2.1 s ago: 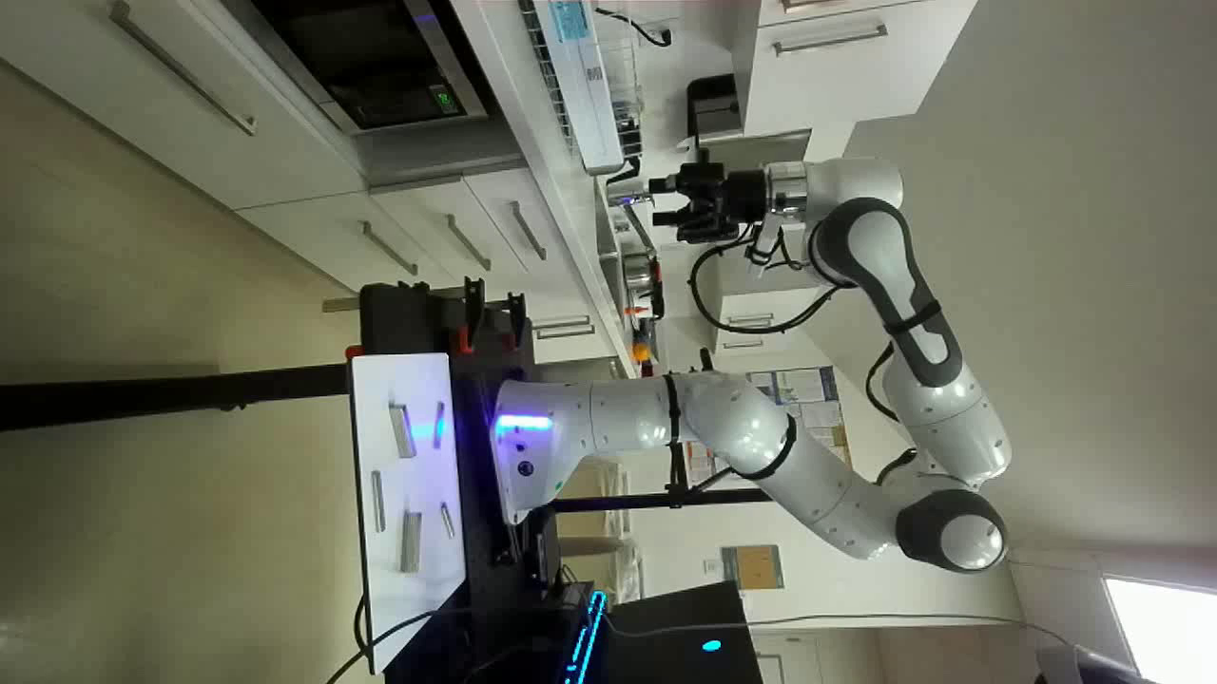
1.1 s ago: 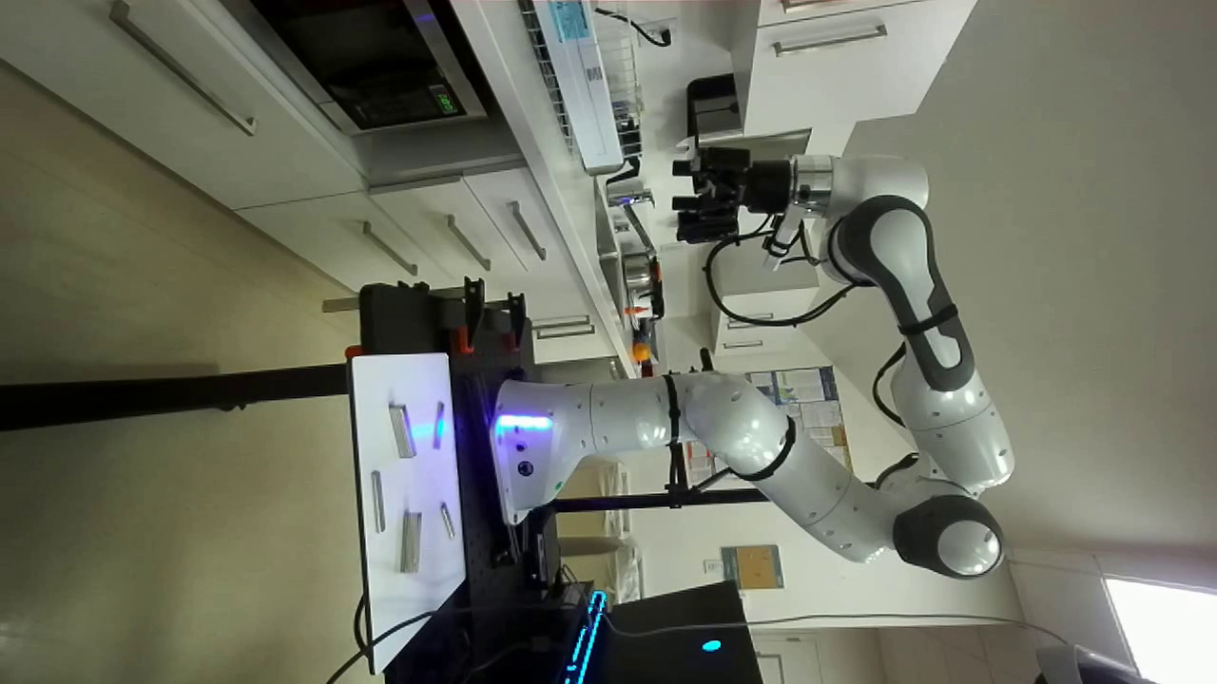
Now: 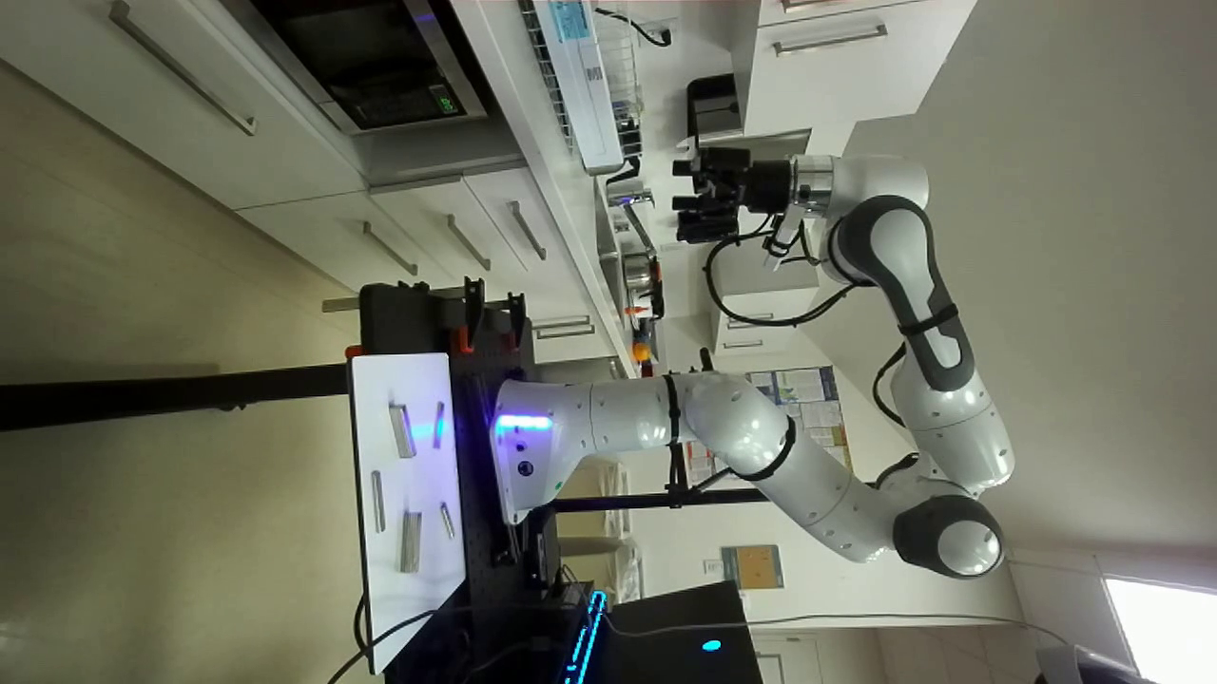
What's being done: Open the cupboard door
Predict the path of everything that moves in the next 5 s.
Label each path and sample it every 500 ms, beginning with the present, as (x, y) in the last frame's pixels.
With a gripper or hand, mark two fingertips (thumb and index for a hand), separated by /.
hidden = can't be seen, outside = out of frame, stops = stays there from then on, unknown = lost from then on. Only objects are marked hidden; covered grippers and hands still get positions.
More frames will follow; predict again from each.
human hand: outside outside outside outside outside outside outside (865, 678)/(867, 667) (865, 665)/(871, 648) (862, 658)/(867, 635) (867, 636)/(875, 617)
gripper: (673, 199)/(673, 168) (670, 192)/(670, 160) (699, 155)/(702, 119) (726, 140)/(730, 103) (743, 131)/(749, 93) (761, 120)/(769, 80) (786, 127)/(796, 85) (792, 135)/(800, 94) (797, 133)/(804, 93) (808, 122)/(814, 82) (816, 103)/(821, 62)

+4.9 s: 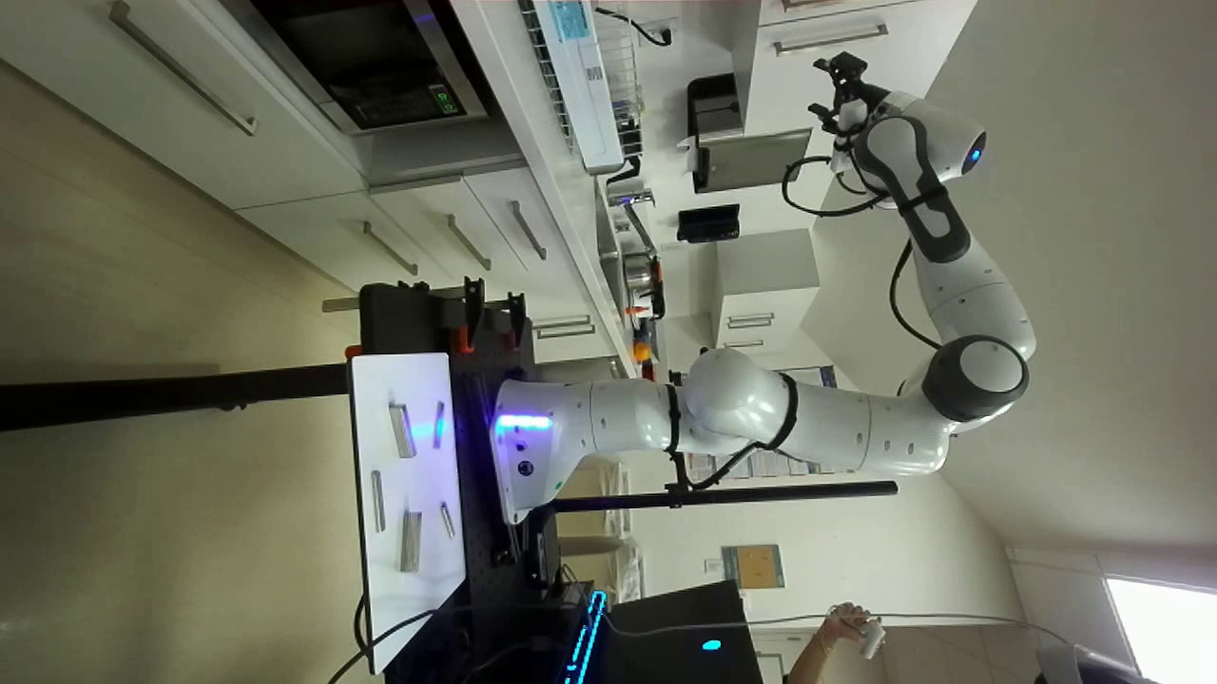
white cupboard door with metal handle: (852, 4) (852, 4) (852, 4) (852, 4) (852, 4) (852, 4) (852, 4) (852, 4) (852, 4) (860, 7) (881, 14)
human hand: (865, 637)/(873, 618) (880, 632)/(890, 613) (875, 621)/(884, 602) (873, 617)/(883, 598) (866, 606)/(876, 586) (861, 603)/(870, 581) (858, 609)/(868, 587) (856, 617)/(867, 597) (854, 626)/(865, 607) (851, 664)/(860, 653) outside
gripper: (814, 105)/(819, 65) (843, 81)/(852, 39) (863, 61)/(874, 18) (857, 55)/(866, 13) (849, 46)/(857, 3) (834, 43)/(841, 1) (829, 34)/outside (822, 20)/outside (823, 4)/outside (822, 7)/outside (830, 25)/(831, 17)

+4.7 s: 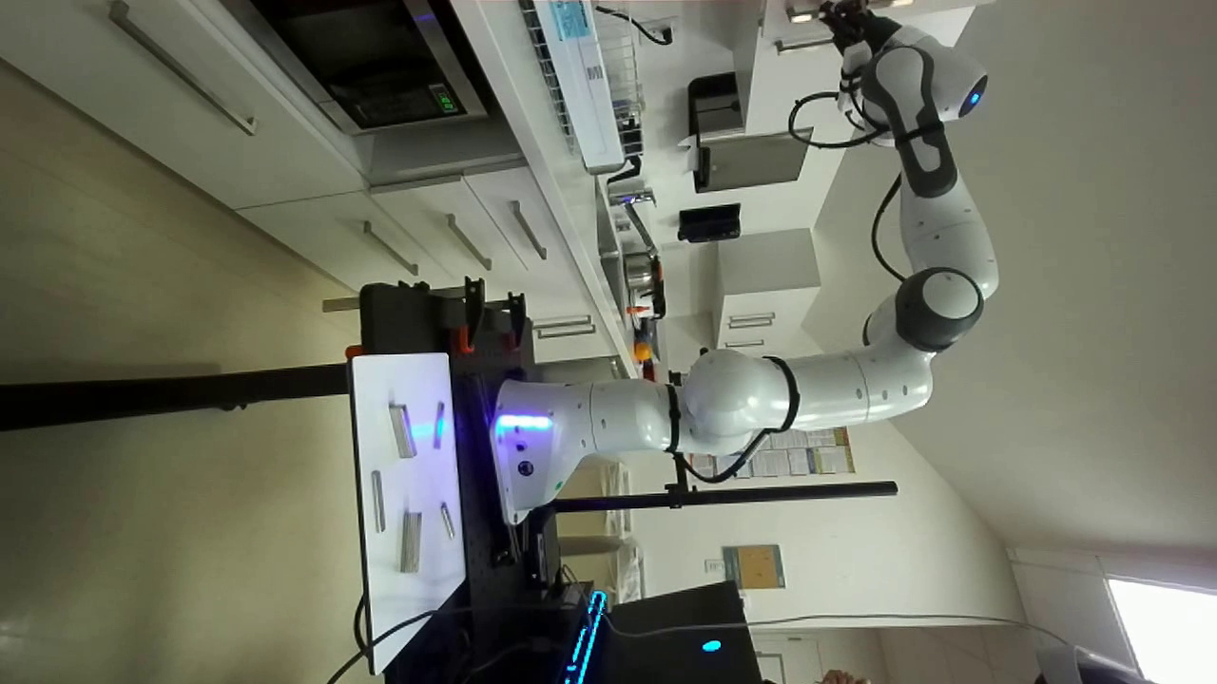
white cupboard door with metal handle: (869, 10) (892, 18) (909, 19) (923, 18) (922, 9) (913, 0) hidden hidden hidden hidden hidden
gripper: (825, 15)/(825, 7) (836, 30)/(837, 21) (852, 29)/(854, 19) (866, 14)/(868, 3) outside outside outside (849, 13)/outside (872, 58)/(867, 40) (902, 185)/(908, 184) (883, 232)/(894, 218)

